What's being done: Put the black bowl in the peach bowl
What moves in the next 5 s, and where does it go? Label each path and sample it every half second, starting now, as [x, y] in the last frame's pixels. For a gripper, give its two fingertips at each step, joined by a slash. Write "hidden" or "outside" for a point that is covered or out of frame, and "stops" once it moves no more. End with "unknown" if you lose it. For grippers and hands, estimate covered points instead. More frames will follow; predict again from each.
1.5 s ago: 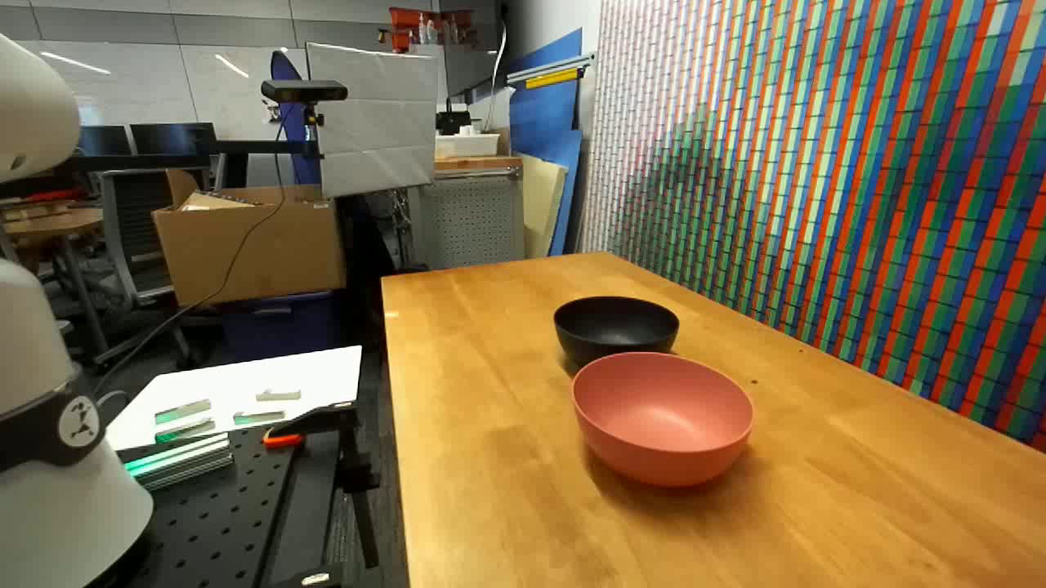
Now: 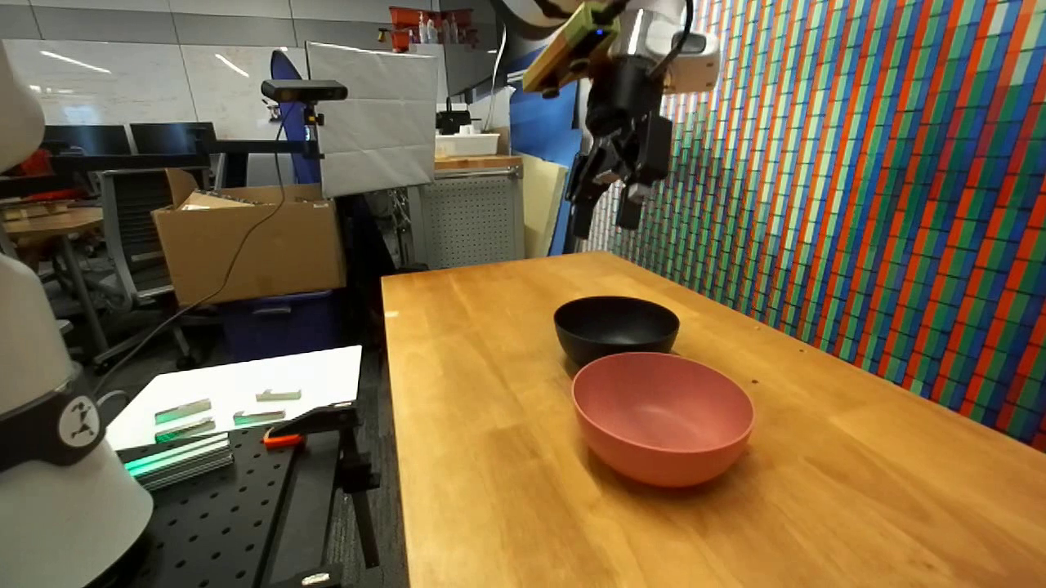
black bowl: [616, 335] [616, 335] [616, 335] [616, 335] [616, 335] [616, 335] [616, 335] [621, 336] [623, 335] [627, 324] [636, 292]
gripper: [628, 229]/[583, 240] [613, 278]/[577, 290] [620, 275]/[590, 290] [618, 306]/[602, 314] [625, 344]/[621, 341] [626, 352]/[627, 346] [621, 377]/[624, 371] [619, 385]/[621, 383] [620, 383]/[620, 383] [626, 357]/[626, 357] [636, 311]/[636, 310]

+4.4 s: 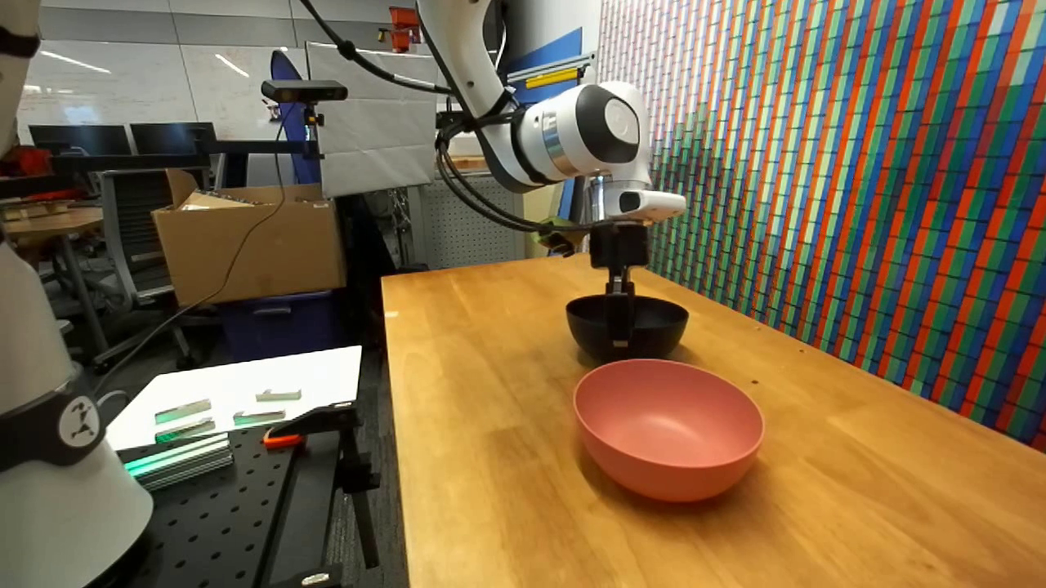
black bowl: [626, 330] [632, 300] [651, 263] [658, 305] [665, 347] [671, 358] [667, 426] stops
gripper: [625, 366]/[625, 365] [633, 320]/[633, 320] [648, 283]/[649, 283] [648, 315]/[649, 315] [624, 366]/[626, 366] [619, 393]/[621, 393] [623, 389]/[638, 386] [614, 378]/[657, 368] [621, 290]/[644, 284] [642, 214]/[629, 215] [677, 182]/[637, 185]

